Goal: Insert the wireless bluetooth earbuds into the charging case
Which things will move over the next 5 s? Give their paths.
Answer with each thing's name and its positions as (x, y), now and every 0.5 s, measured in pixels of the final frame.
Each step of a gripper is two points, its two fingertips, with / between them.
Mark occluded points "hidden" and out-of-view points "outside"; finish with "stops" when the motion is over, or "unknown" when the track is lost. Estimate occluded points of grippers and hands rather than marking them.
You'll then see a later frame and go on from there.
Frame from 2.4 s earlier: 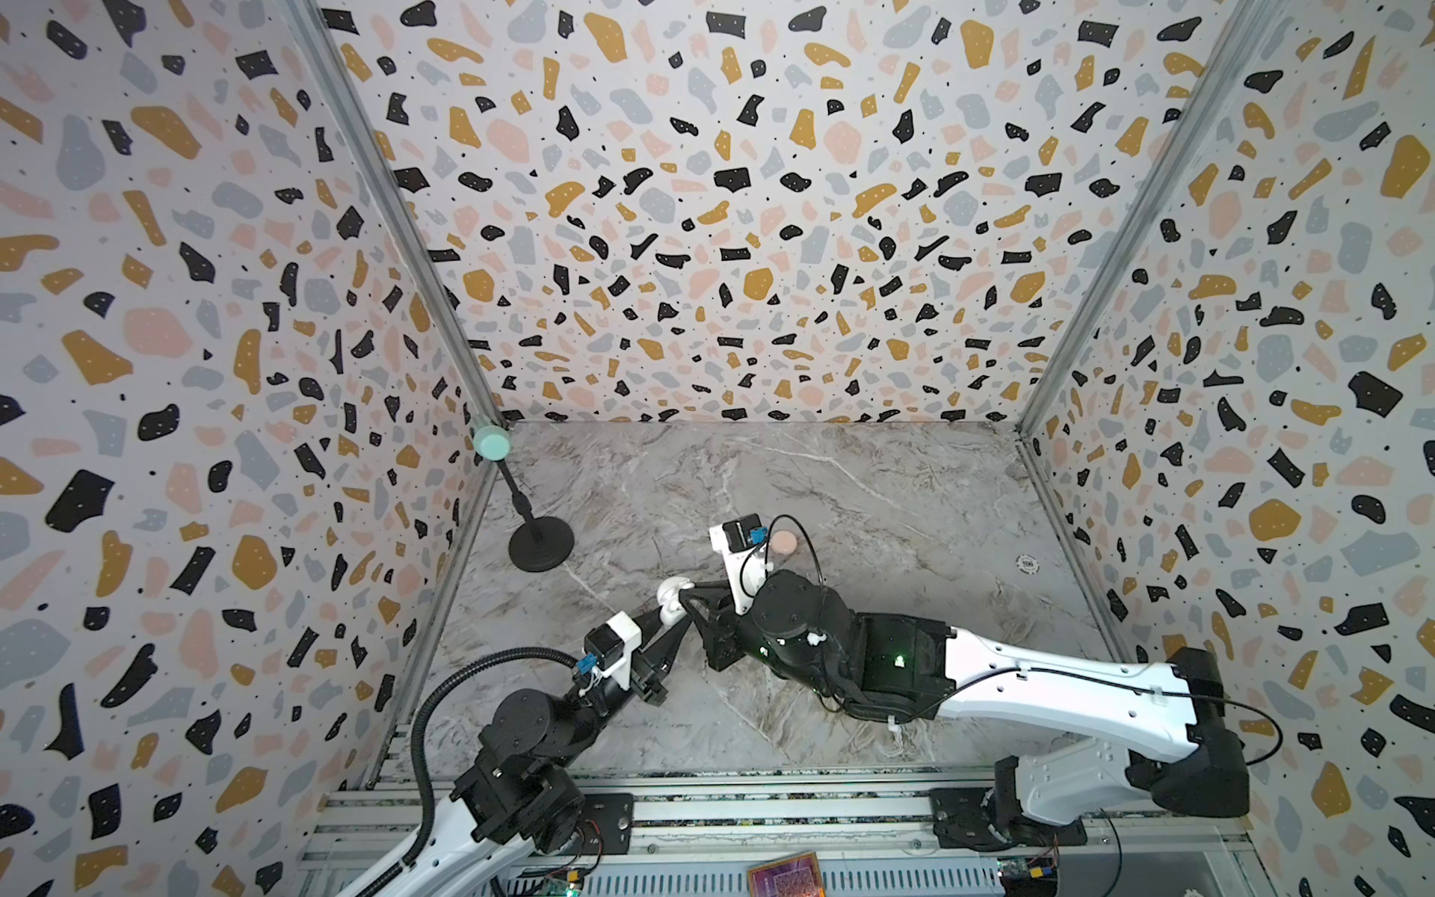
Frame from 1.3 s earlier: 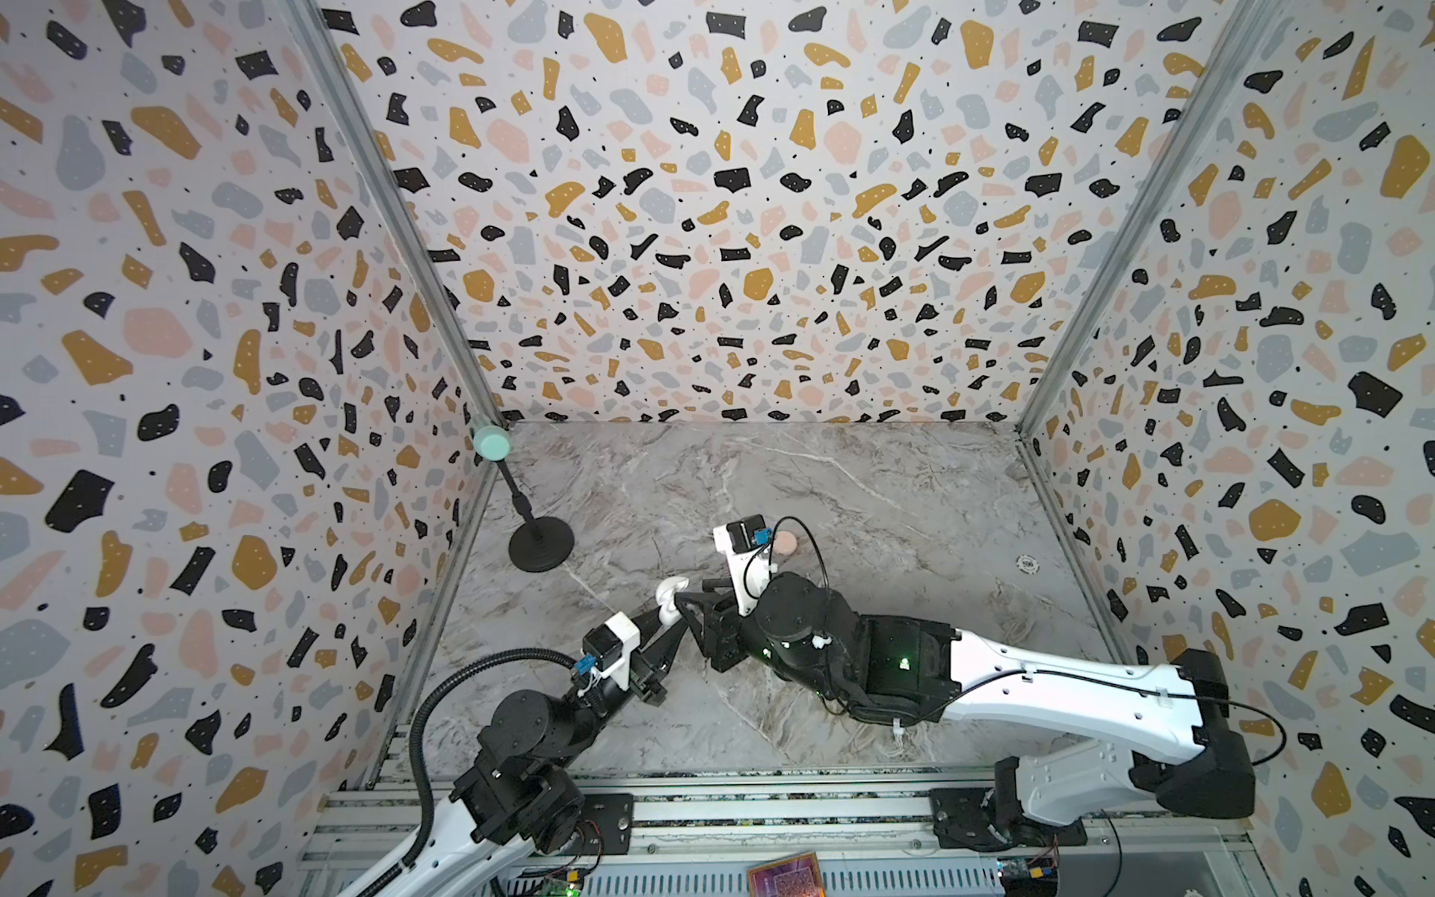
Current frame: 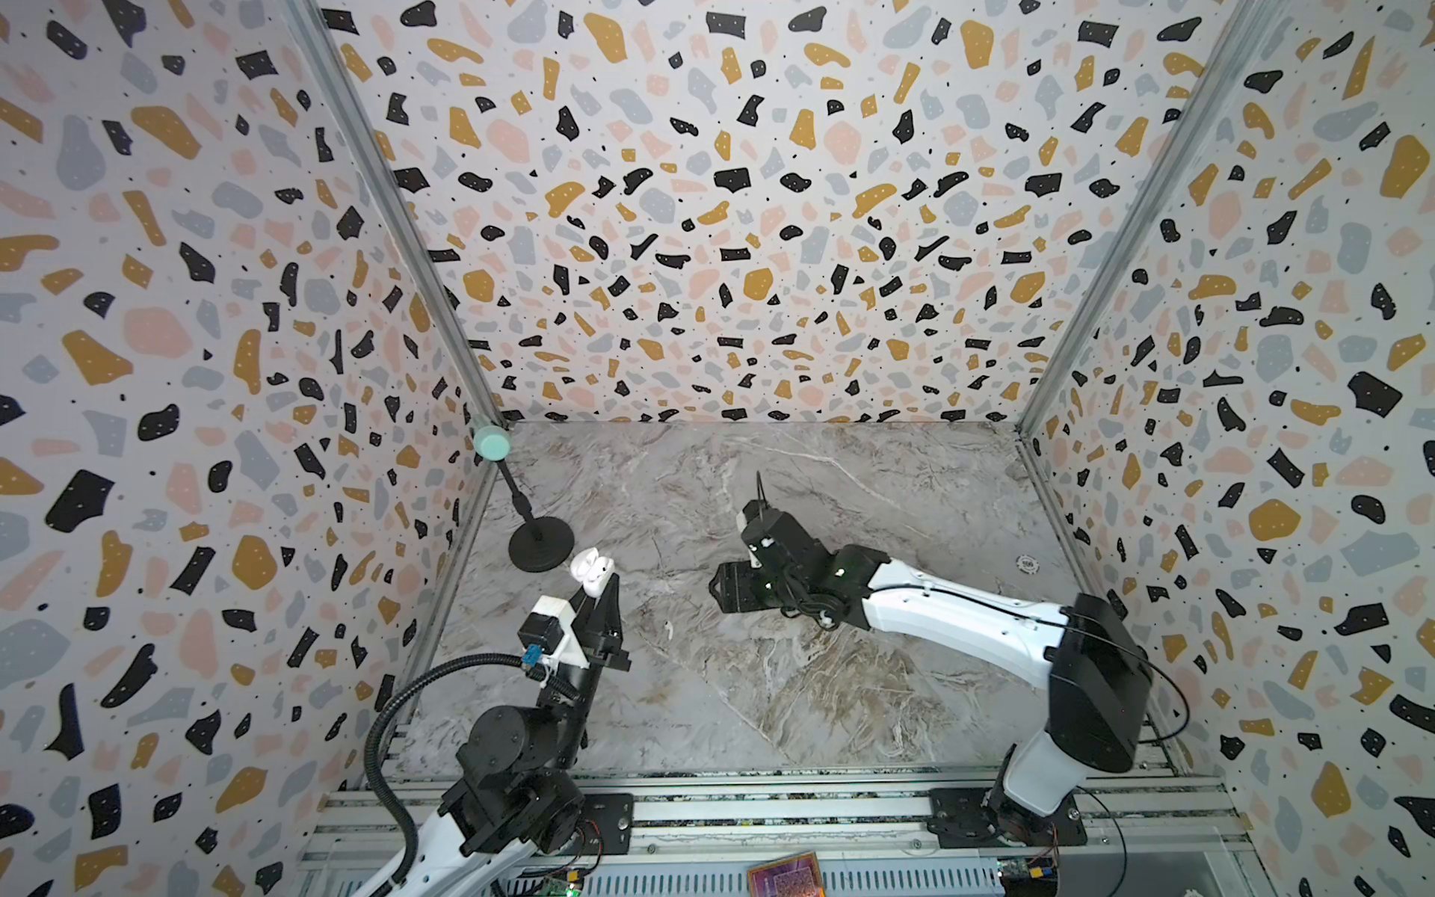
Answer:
robot's right gripper: (709, 583)/(745, 580) (654, 612)/(680, 606) (655, 615)/(671, 612) (660, 620)/(673, 618) (662, 624)/(670, 623) (703, 637)/(709, 635) (743, 656)/(748, 655) (747, 662)/(752, 660) (743, 669)/(752, 666) stops

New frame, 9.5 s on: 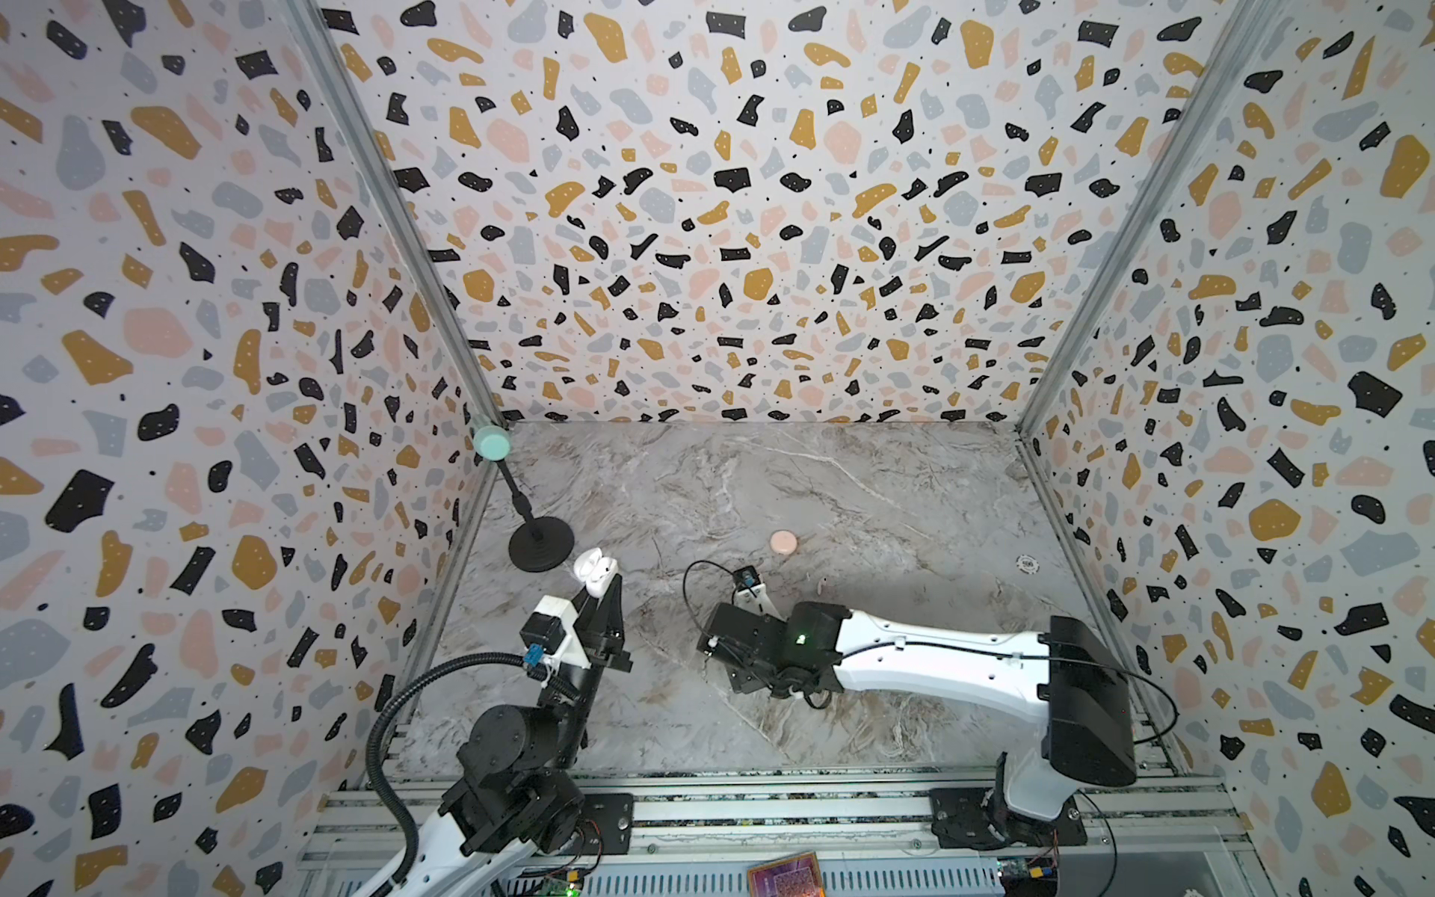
white charging case: (594, 570) (668, 588) (705, 628) (717, 639) stops
first white earbud: (601, 567) (675, 588) (712, 630) (724, 641) stops
robot's left gripper: (604, 572)/(620, 575) (671, 589)/(684, 599) (720, 637)/(728, 652) stops
robot's right gripper: (730, 655)/(776, 641) (773, 619)/(830, 610) (782, 615)/(835, 603) (771, 636)/(815, 621) (759, 653)/(794, 637) (758, 663)/(780, 652) (752, 669)/(772, 658) stops

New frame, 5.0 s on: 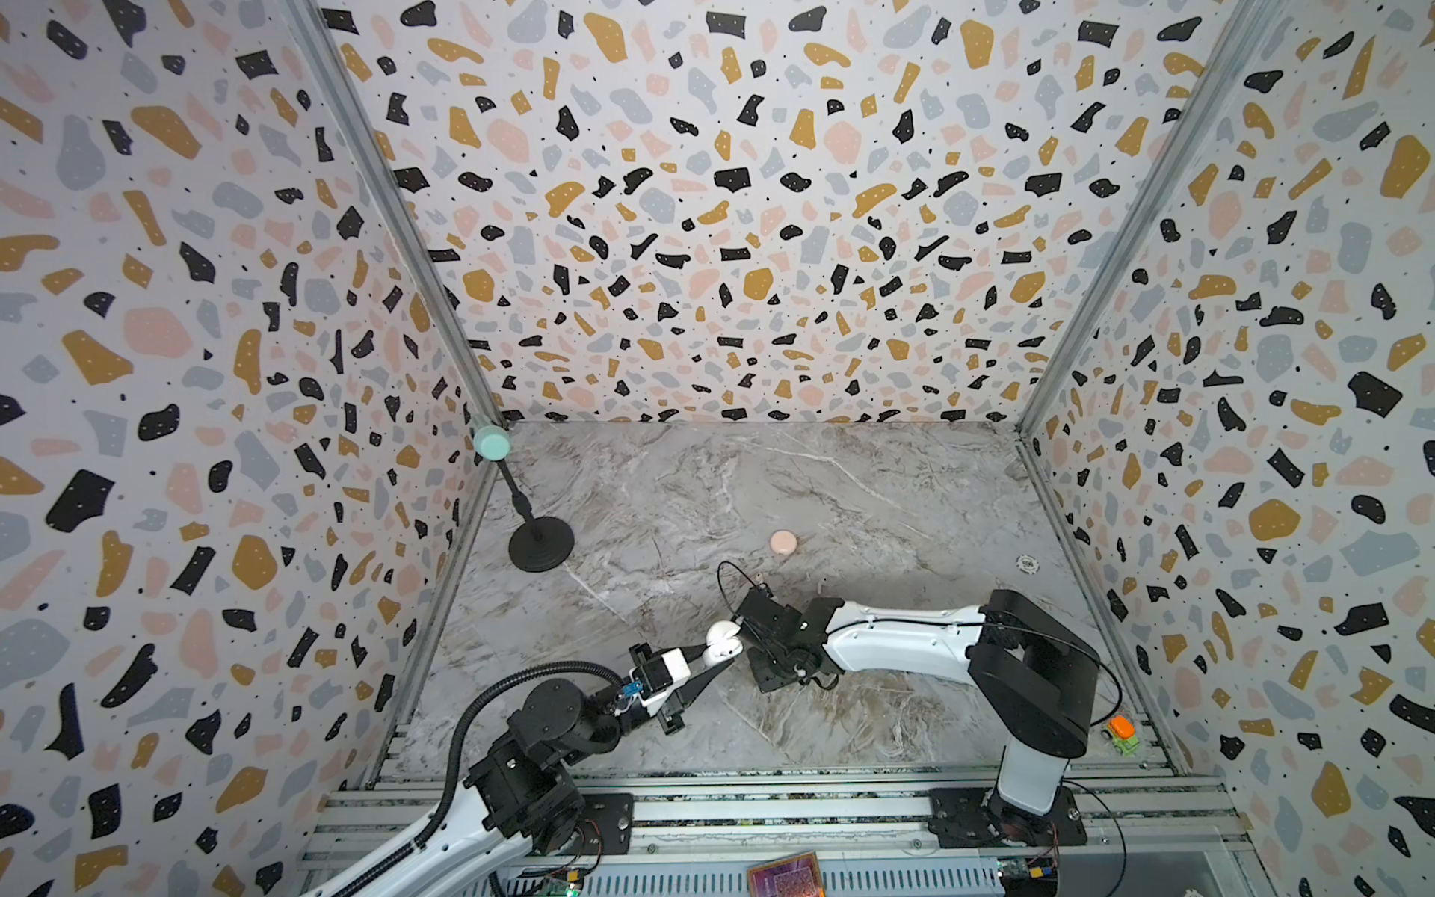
white charging case: (722, 639) (722, 639) (722, 641) (722, 641) (723, 641) (718, 637) (710, 628) (706, 618) stops
first white earbud: (729, 641) (729, 641) (729, 641) (729, 642) (730, 643) (725, 640) (717, 630) (712, 618) stops
second white earbud: hidden hidden hidden hidden hidden hidden hidden hidden (742, 583) (731, 588) (713, 595)
robot's left gripper: (724, 642)/(732, 658) (724, 642)/(732, 658) (724, 643)/(732, 659) (725, 643)/(733, 659) (725, 644)/(733, 660) (720, 640)/(728, 656) (712, 630)/(722, 645) (706, 621)/(716, 634) stops
robot's right gripper: (761, 670)/(771, 667) (761, 671)/(773, 668) (763, 671)/(773, 668) (764, 671)/(772, 668) (768, 666)/(776, 663) (769, 649)/(777, 647) (772, 626)/(780, 624) (770, 606)/(779, 604) (752, 582)/(760, 579) (720, 588)/(728, 583) (707, 597)/(715, 590)

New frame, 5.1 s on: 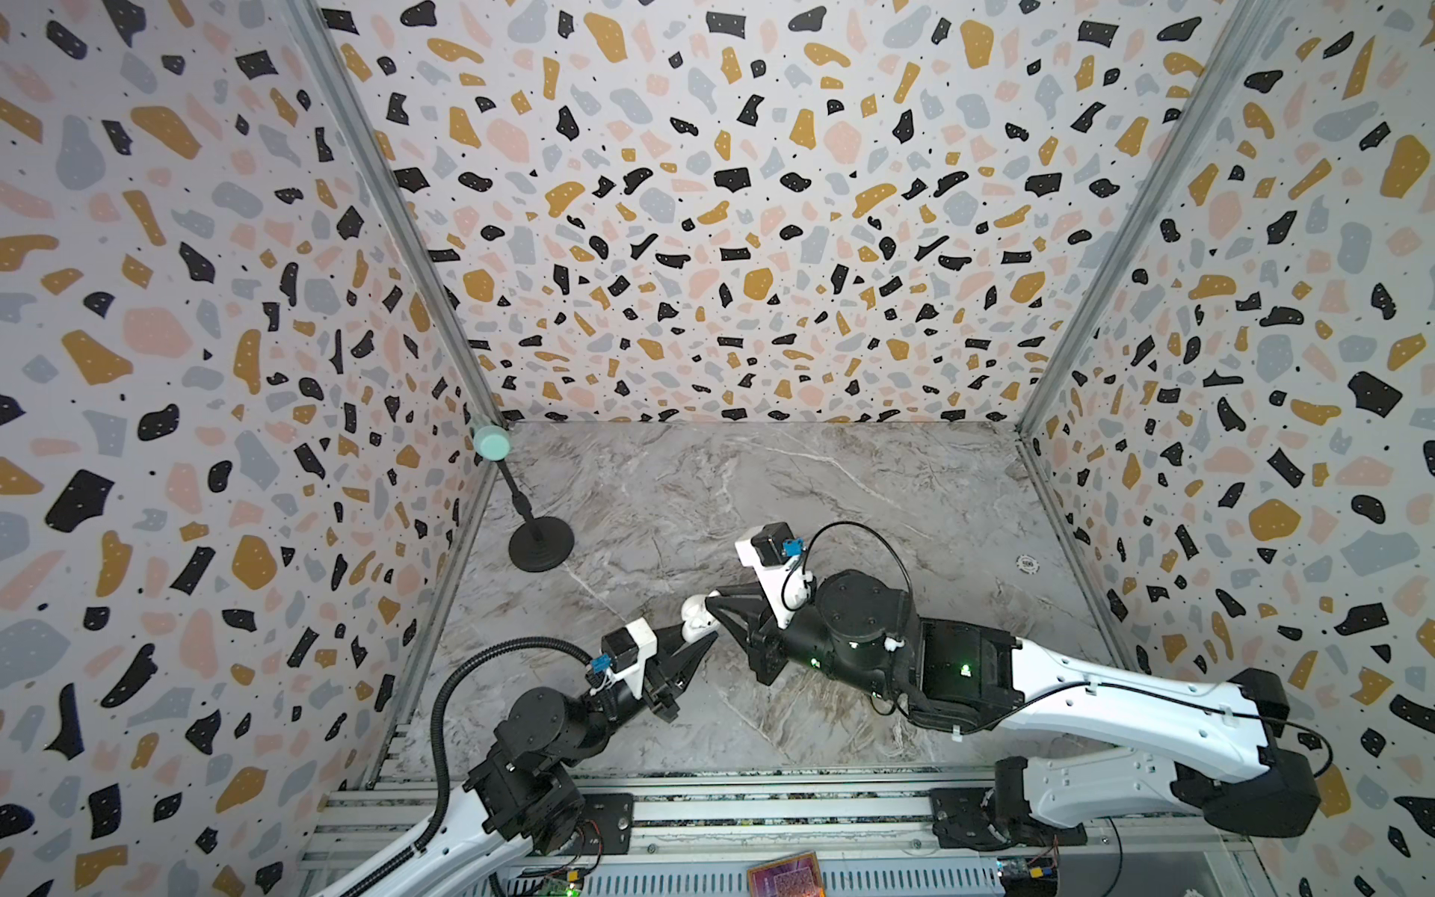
second white earbud: (711, 597) (698, 605) hidden hidden hidden hidden hidden hidden hidden hidden (717, 635)
robot's right gripper: (706, 598)/(714, 591) (696, 604)/(702, 596) (681, 619)/(688, 610) (680, 619)/(687, 610) (680, 623)/(687, 615) (680, 623)/(687, 615) (681, 624)/(689, 614) (681, 629)/(691, 616) (683, 629)/(702, 606) (707, 610)/(747, 566) (744, 607)/(768, 571)

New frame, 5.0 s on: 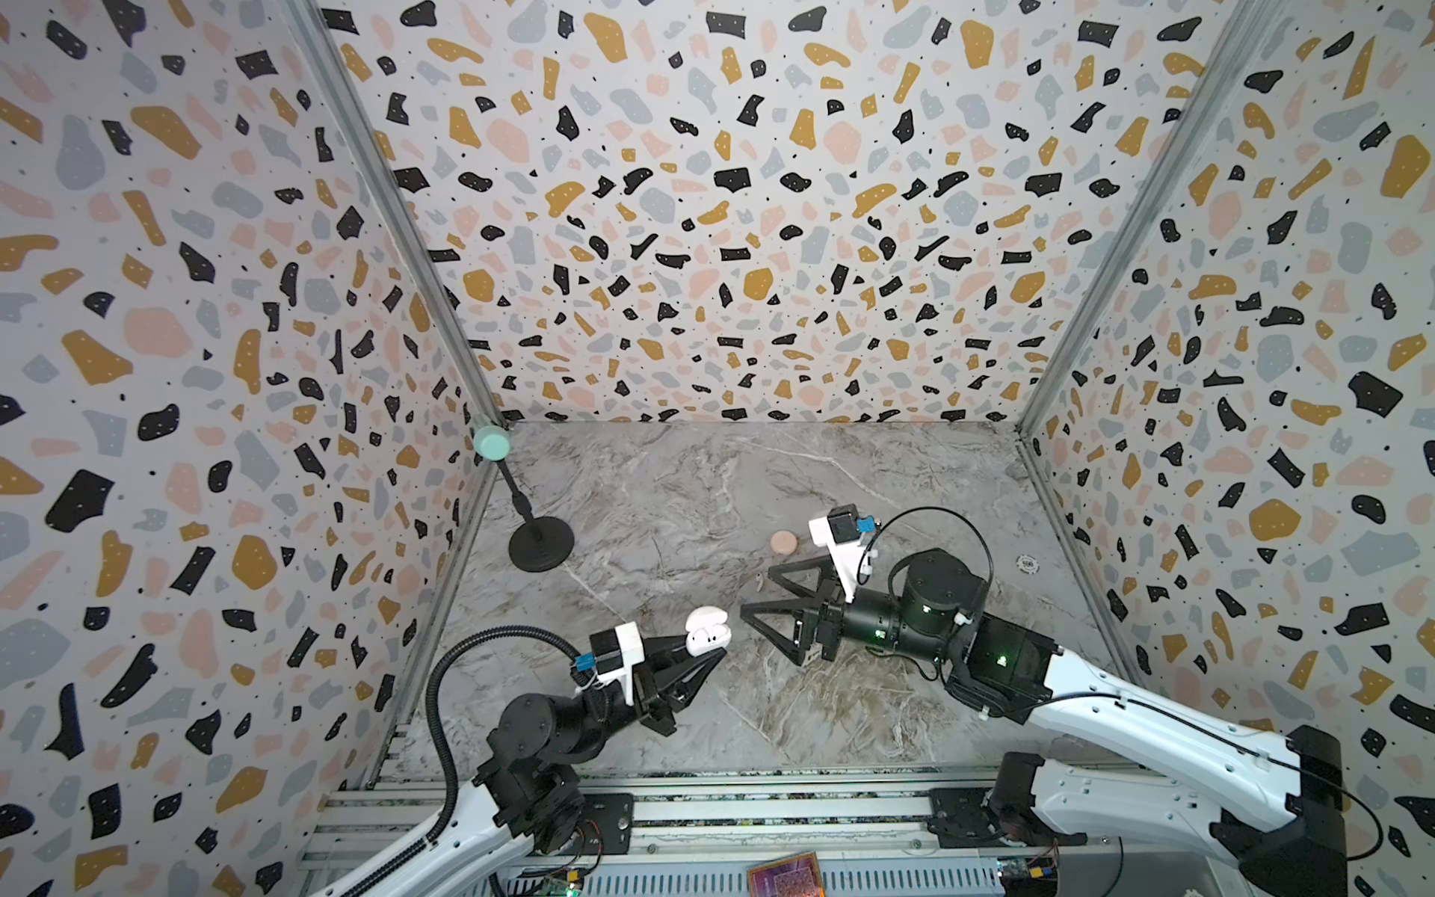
white charging case: (706, 630) (712, 637) (715, 643) (718, 646) (722, 646) (724, 647) (725, 652) (726, 651) (722, 619) (716, 583) (706, 574)
robot's left gripper: (715, 632)/(722, 647) (722, 641)/(727, 657) (726, 647)/(731, 663) (729, 650)/(733, 666) (730, 651)/(735, 667) (732, 651)/(736, 667) (732, 651)/(737, 667) (734, 650)/(739, 665) (719, 597)/(727, 607) (720, 584)/(731, 587) (701, 585)/(714, 585)
robot's right gripper: (744, 609)/(767, 574) (757, 629)/(766, 597) (749, 641)/(748, 607) (744, 661)/(735, 622) (743, 679)/(730, 636) (746, 687)/(730, 640) (751, 689)/(733, 640) (766, 691)/(750, 631) (828, 582)/(853, 554) (818, 586)/(851, 566) (814, 599)/(849, 581)

